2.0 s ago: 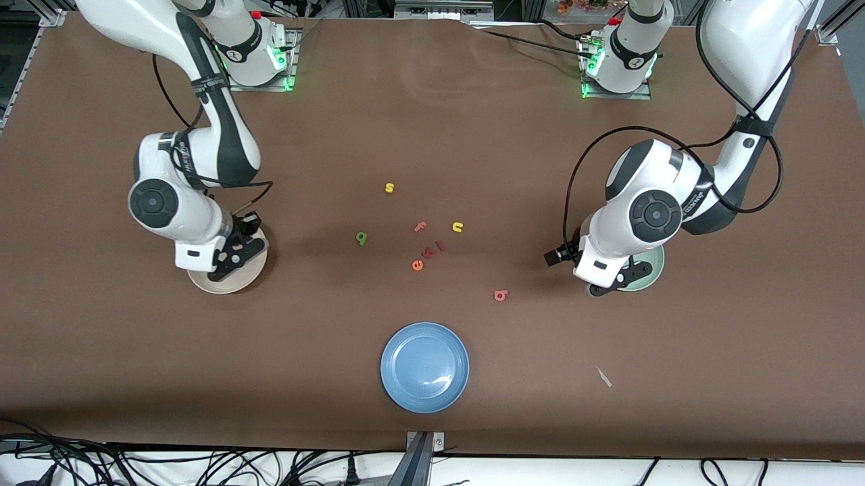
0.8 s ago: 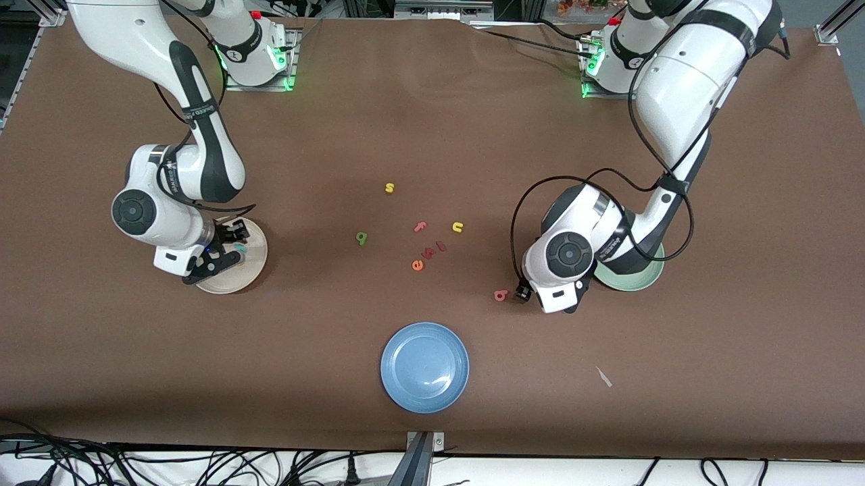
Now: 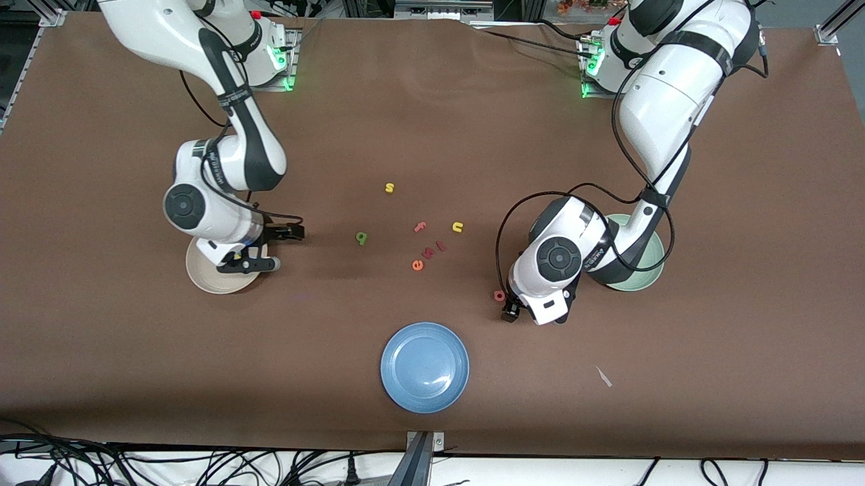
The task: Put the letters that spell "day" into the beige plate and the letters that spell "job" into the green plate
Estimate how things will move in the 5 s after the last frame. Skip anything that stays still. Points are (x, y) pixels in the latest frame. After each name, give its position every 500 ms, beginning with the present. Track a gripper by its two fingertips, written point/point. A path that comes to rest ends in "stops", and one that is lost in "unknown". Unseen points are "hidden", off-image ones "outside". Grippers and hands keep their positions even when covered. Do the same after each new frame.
robot's left gripper: (506, 309)/(518, 276) (504, 305)/(511, 278) (501, 308)/(506, 282) (498, 306)/(502, 285) (498, 301)/(500, 290) (496, 300)/(498, 291) (505, 296)/(508, 287) (520, 292)/(525, 284) (542, 285)/(549, 277) (571, 280)/(580, 274) (613, 270)/(623, 266)
robot's right gripper: (264, 239)/(299, 237) (312, 230)/(346, 237) (338, 228)/(369, 239) (344, 232)/(374, 244) (351, 232)/(376, 240) (353, 233)/(373, 241) (353, 235)/(371, 241) stops

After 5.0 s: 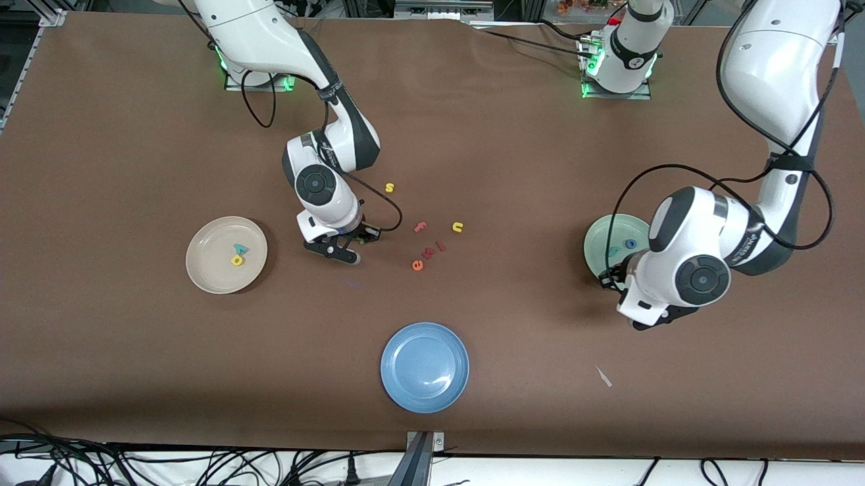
green letter d: (361, 238) hidden hidden hidden (223, 259) (223, 259) hidden hidden (223, 259) hidden hidden
robot's left gripper: (612, 270)/(623, 266) (638, 264)/(648, 262) (630, 264)/(639, 262) (624, 263)/(633, 262) (624, 261)/(633, 260) (618, 261)/(640, 259) (625, 262)/(661, 258) (646, 260)/(687, 260) (667, 254)/(712, 260) (689, 246)/(740, 255) (704, 218)/(758, 232)
robot's right gripper: (356, 235)/(365, 238) (325, 241)/(335, 242) (268, 255)/(279, 253) (231, 258)/(242, 256) (210, 256)/(225, 251) (205, 255)/(240, 243) (225, 257)/(260, 242) (250, 247)/(287, 238) (272, 230)/(311, 230) (270, 220)/(310, 221) (207, 221)/(249, 220)

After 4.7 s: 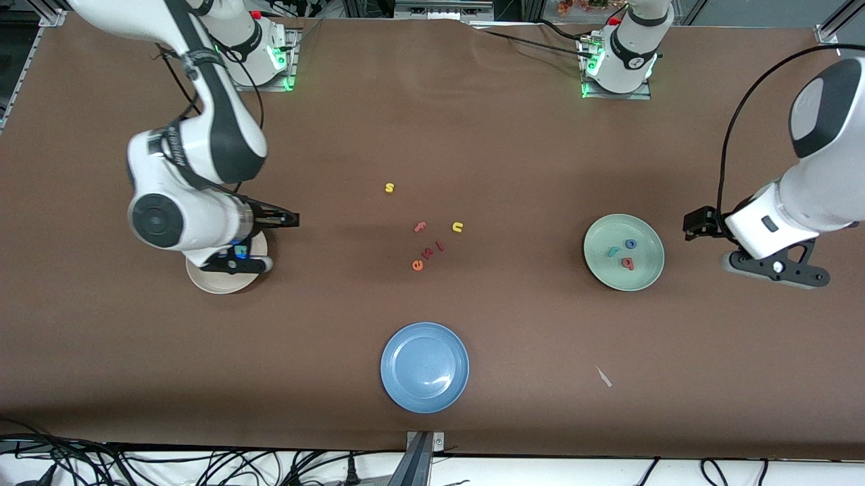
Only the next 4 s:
robot's left gripper: (689, 237)/(741, 248) (712, 211)/(767, 226) (711, 199)/(767, 213) (719, 171)/(777, 186) (716, 167)/(774, 182) (712, 167)/(768, 181) (718, 170)/(774, 178) stops
robot's right gripper: (252, 218)/(292, 219) (177, 221)/(220, 216) (125, 199)/(175, 189) (98, 179)/(149, 167) (86, 169)/(139, 162) (98, 160)/(148, 159) (91, 157)/(141, 157) stops

